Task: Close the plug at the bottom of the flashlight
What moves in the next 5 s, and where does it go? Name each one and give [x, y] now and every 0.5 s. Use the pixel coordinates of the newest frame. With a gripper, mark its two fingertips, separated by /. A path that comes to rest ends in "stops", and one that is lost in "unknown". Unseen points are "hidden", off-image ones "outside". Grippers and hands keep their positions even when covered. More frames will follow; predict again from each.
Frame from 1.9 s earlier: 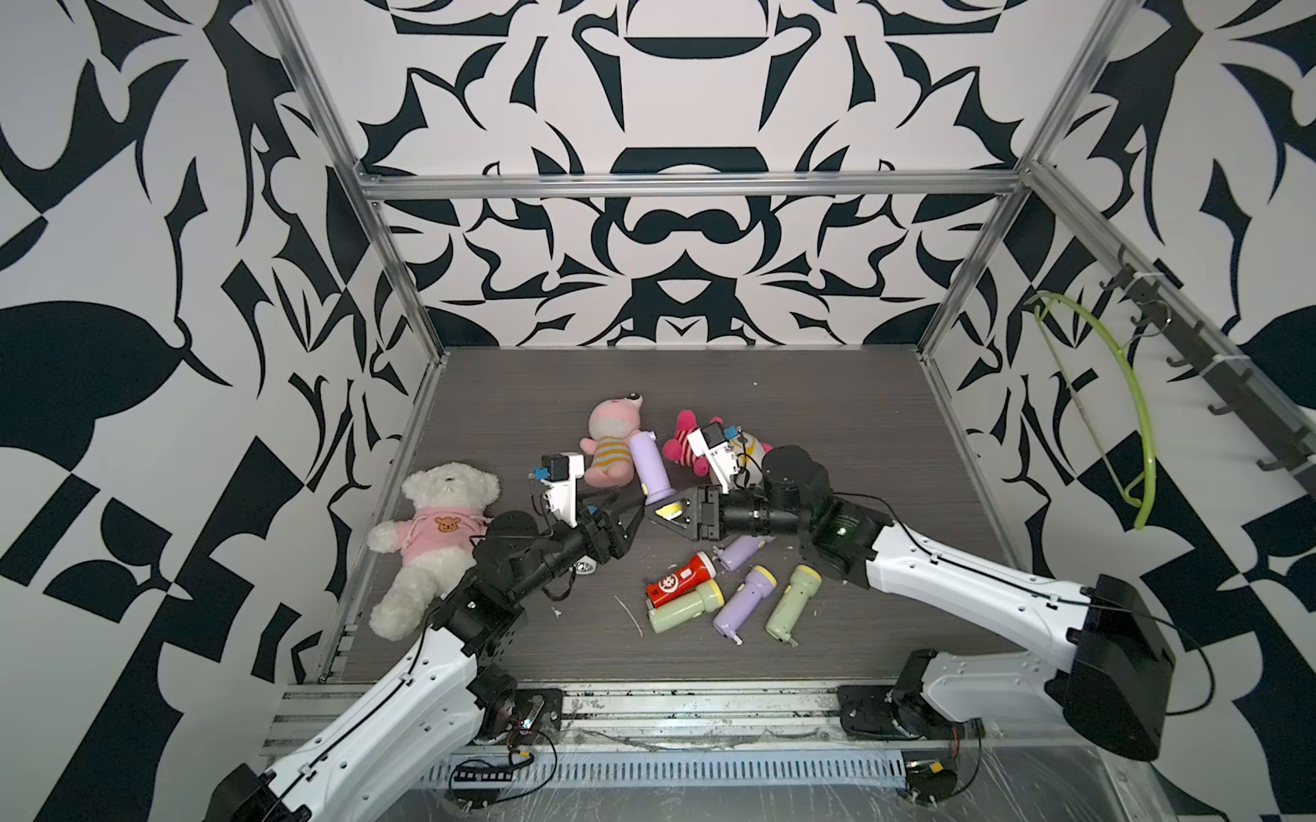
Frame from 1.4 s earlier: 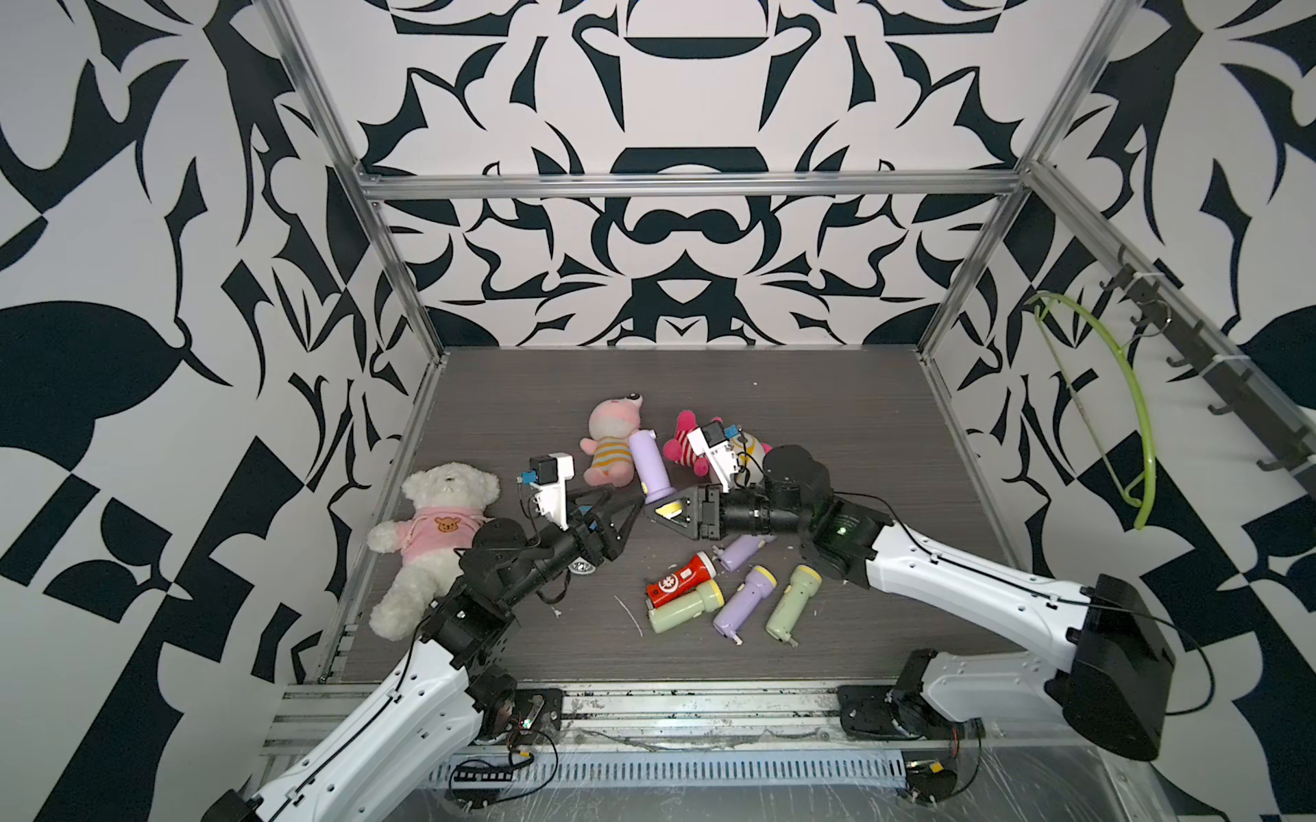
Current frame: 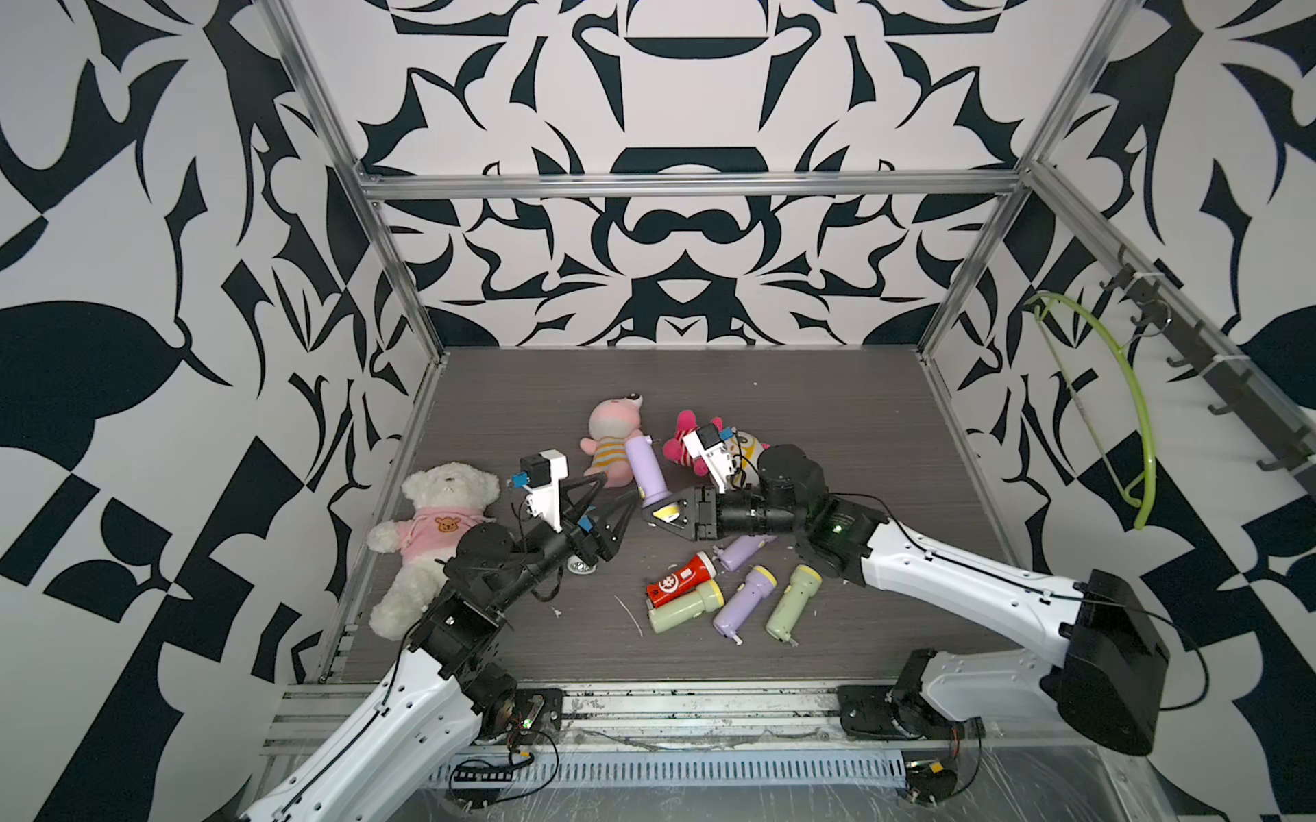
robot's left gripper: [607, 477]/[639, 495] [606, 480]/[640, 500] [606, 480]/[641, 500] [593, 475]/[631, 498] [606, 476]/[642, 499] [602, 469]/[638, 494] [610, 464]/[645, 487] [599, 448]/[638, 467] [595, 464]/[630, 488] [608, 476]/[640, 498] [613, 475]/[645, 496]

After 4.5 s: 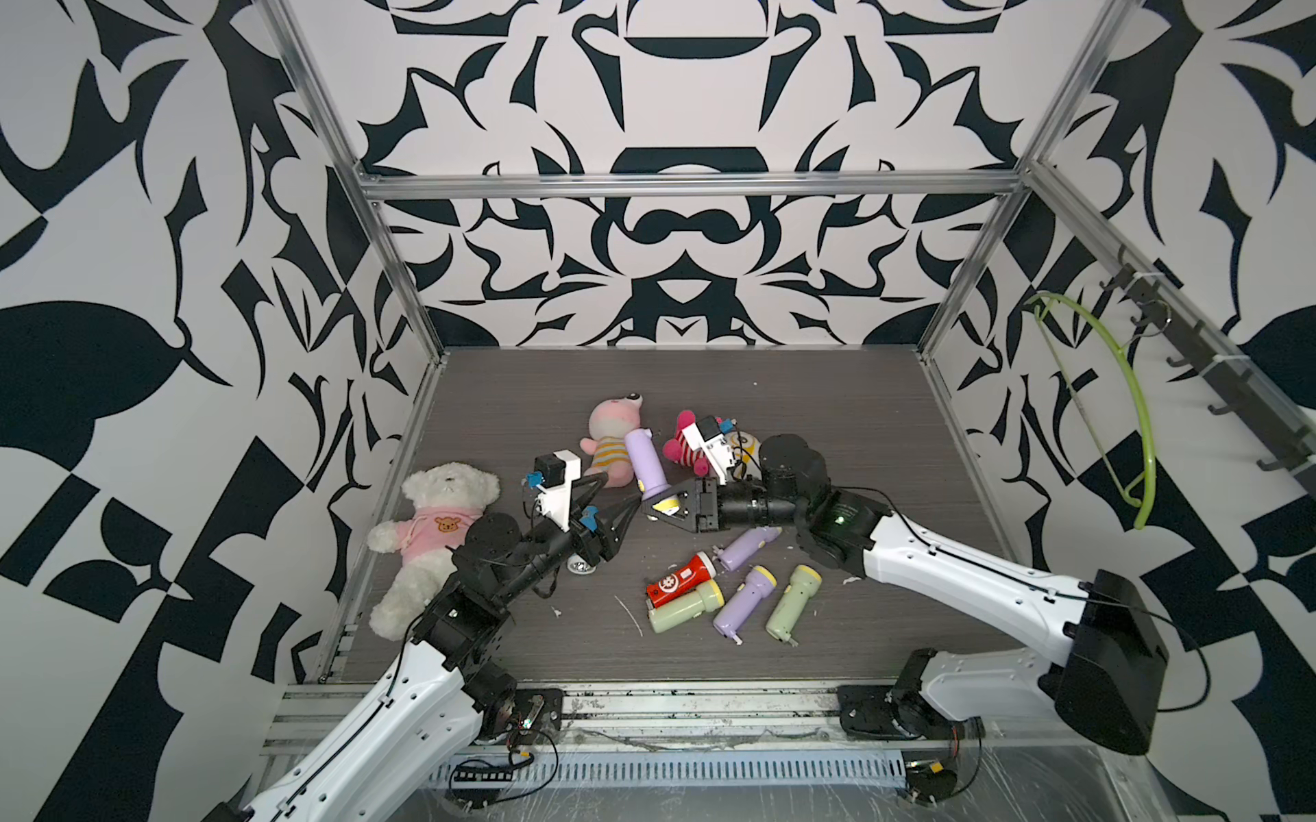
purple flashlight with yellow rim: [650, 471] [650, 471] [650, 471] [650, 471] [650, 471] [662, 460] [662, 468] [665, 470] [681, 454] [678, 443] [672, 433]
robot's left gripper: [608, 476]/[640, 498] [613, 475]/[645, 496] [603, 472]/[636, 495] [610, 473]/[643, 494] [610, 469]/[642, 491] [617, 459]/[650, 479] [595, 423]/[632, 436] [587, 414]/[626, 430] [627, 414]/[653, 441] [655, 401]/[666, 426] [644, 419]/[655, 471]
robot's right gripper: [645, 507]/[651, 506] [645, 506]/[651, 506] [645, 507]/[651, 506] [645, 507]/[651, 506] [645, 506]/[651, 506] [650, 497]/[658, 498] [647, 507]/[653, 507] [648, 514]/[659, 504] [675, 500]/[686, 477] [663, 485]/[674, 459] [661, 460]/[674, 437]

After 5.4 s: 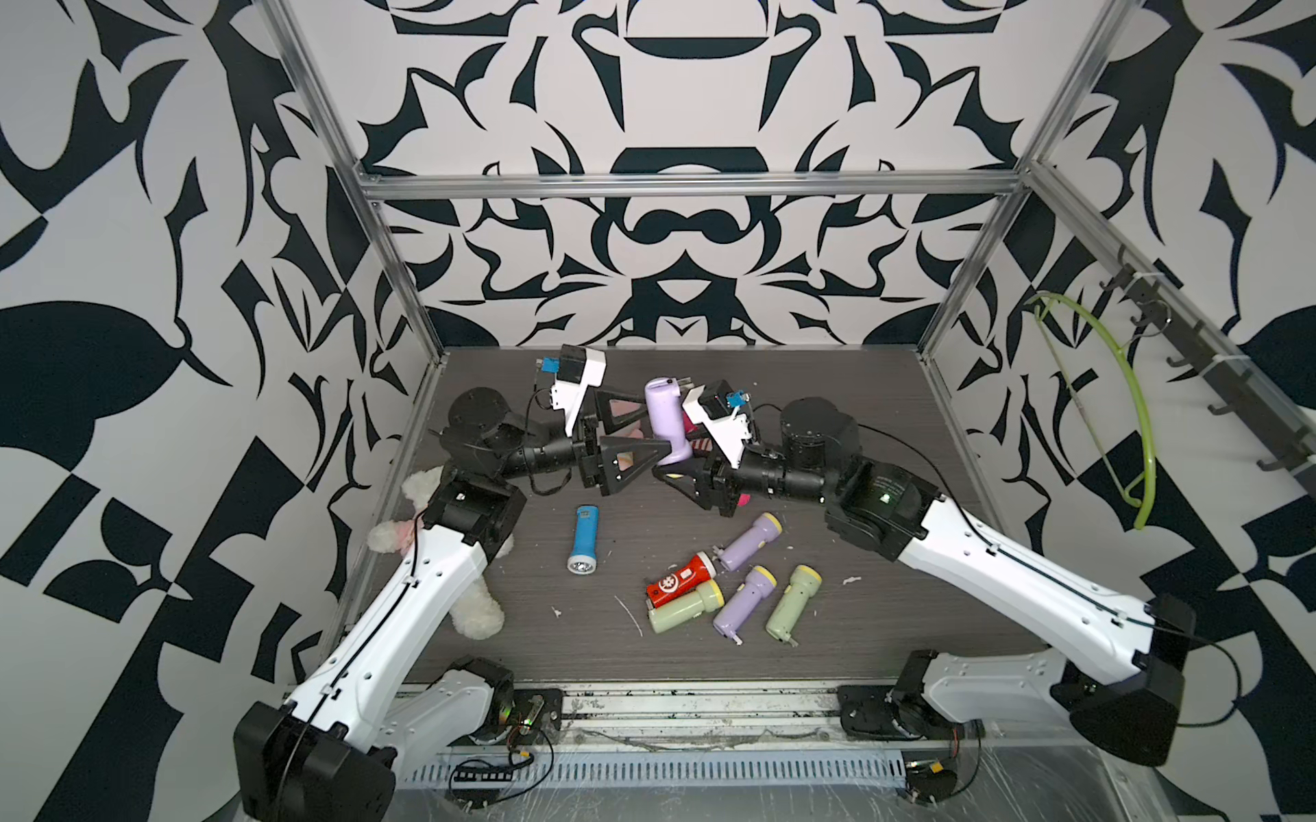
purple flashlight with yellow rim: [668, 425] [667, 428] [666, 428] [663, 424] [659, 421] [648, 427] [637, 464] [635, 487] stops
robot's left gripper: [658, 404]/[669, 446] [677, 392]/[684, 424] [691, 395]/[695, 424] [694, 414]/[697, 432] [691, 410]/[696, 427] [666, 393]/[679, 409] [659, 453]/[670, 471] [661, 477]/[671, 497] stops
robot's right gripper: [659, 466]/[670, 442] [653, 472]/[664, 448] [655, 469]/[666, 446] [654, 464]/[665, 440] [650, 467]/[664, 438] [652, 494]/[670, 466] [682, 436]/[704, 410] [667, 410]/[671, 406] [675, 418]/[677, 416] [658, 433]/[658, 433] [661, 444]/[663, 444]

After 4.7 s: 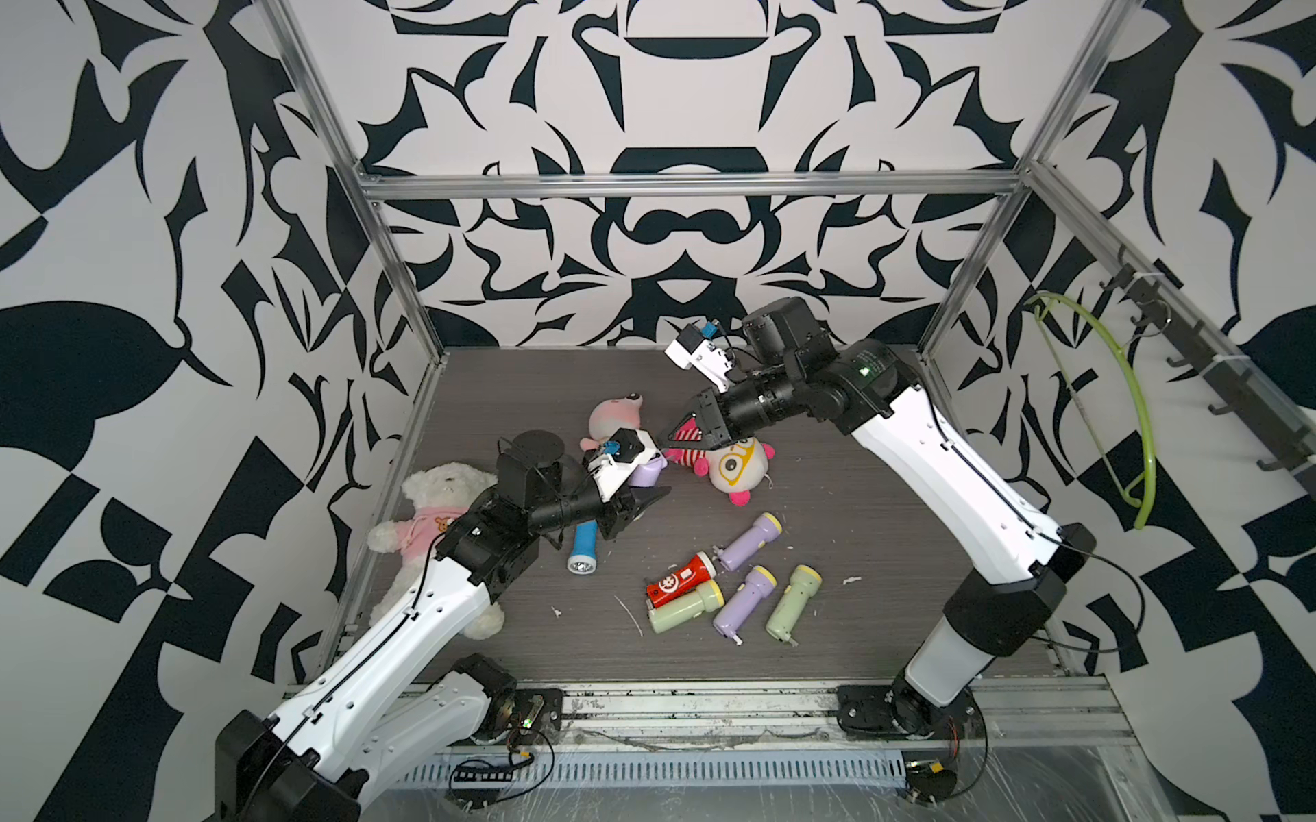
robot's right gripper: [661, 439]/[661, 439] [661, 448]/[664, 448] [655, 452]/[659, 452] [655, 458]/[657, 458] [656, 459]/[658, 459] [660, 456]/[662, 456] [659, 456]/[662, 456] [653, 456]/[655, 457] [648, 462]/[650, 462] [669, 444]/[671, 444] [671, 444]/[672, 445]

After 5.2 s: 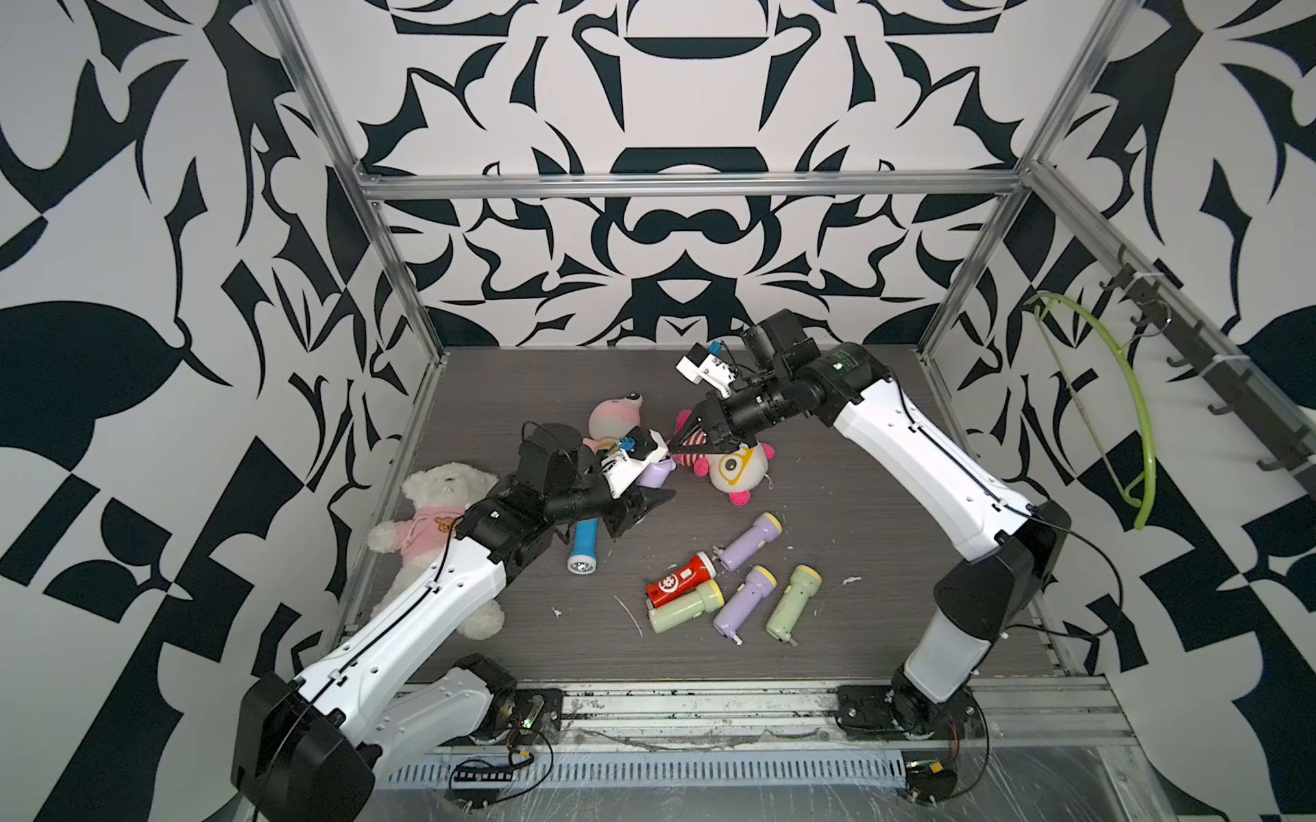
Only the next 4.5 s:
purple flashlight with yellow rim: [646, 485] [648, 482] [650, 479] [654, 476] [659, 473] [662, 470] stops
robot's left gripper: [664, 473]/[674, 493] [665, 472]/[675, 491] [666, 466]/[677, 485] [672, 455]/[682, 476] [692, 448]/[693, 473] [694, 465]/[691, 490] [690, 456]/[691, 481] stops
robot's right gripper: [669, 447]/[671, 447] [668, 450]/[670, 450] [683, 454]/[690, 452] [705, 444]/[716, 430] [704, 438]/[711, 417] [693, 424]/[698, 401] [691, 433]/[701, 424] [687, 444]/[698, 440] [687, 443]/[698, 439] [699, 436]/[704, 435]

